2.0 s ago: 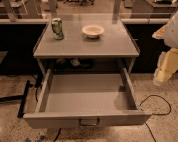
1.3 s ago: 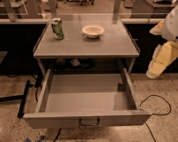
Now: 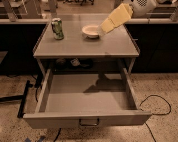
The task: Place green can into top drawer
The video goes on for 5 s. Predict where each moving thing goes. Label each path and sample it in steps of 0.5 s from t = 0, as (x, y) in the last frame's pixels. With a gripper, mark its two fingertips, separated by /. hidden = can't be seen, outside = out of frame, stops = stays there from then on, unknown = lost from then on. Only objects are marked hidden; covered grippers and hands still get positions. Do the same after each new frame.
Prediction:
robot gripper with yellow fingers: (100, 32)/(111, 17) (91, 27)/(101, 15) (82, 22)/(91, 13) (73, 19)/(80, 11) (63, 18)/(70, 11) (57, 20)/(64, 12) (54, 21)/(62, 13) (51, 24)/(58, 16) (49, 26)/(54, 19) (47, 25)/(53, 18) (43, 24)/(50, 17)

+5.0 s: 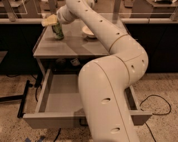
green can: (57, 29) (55, 29) (53, 29) (53, 29) (58, 27) (64, 25) (68, 27) (69, 28) (72, 37) (76, 49) (80, 62)
robot gripper with yellow fingers: (43, 24)/(50, 17) (44, 25)/(53, 18) (45, 25)/(53, 19) (46, 24)/(54, 20) (51, 22)/(59, 18) (57, 21)/(65, 17) (60, 22)/(69, 18) (62, 24)/(70, 19) (65, 34)/(72, 28) (69, 48)/(75, 41) (73, 62)/(78, 54)

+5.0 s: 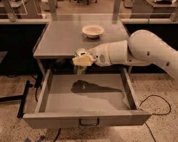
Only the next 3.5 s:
green can: (80, 62) (82, 72) (82, 75) (80, 75) (79, 74) (76, 73) (73, 75) (73, 78)
robot gripper with yellow fingers: (73, 62)/(78, 54) (75, 71)/(80, 65) (75, 75)/(80, 69) (74, 74)/(80, 69) (72, 73)/(78, 68) (70, 73)/(76, 68) (68, 74)/(73, 69) (66, 78)/(73, 70)

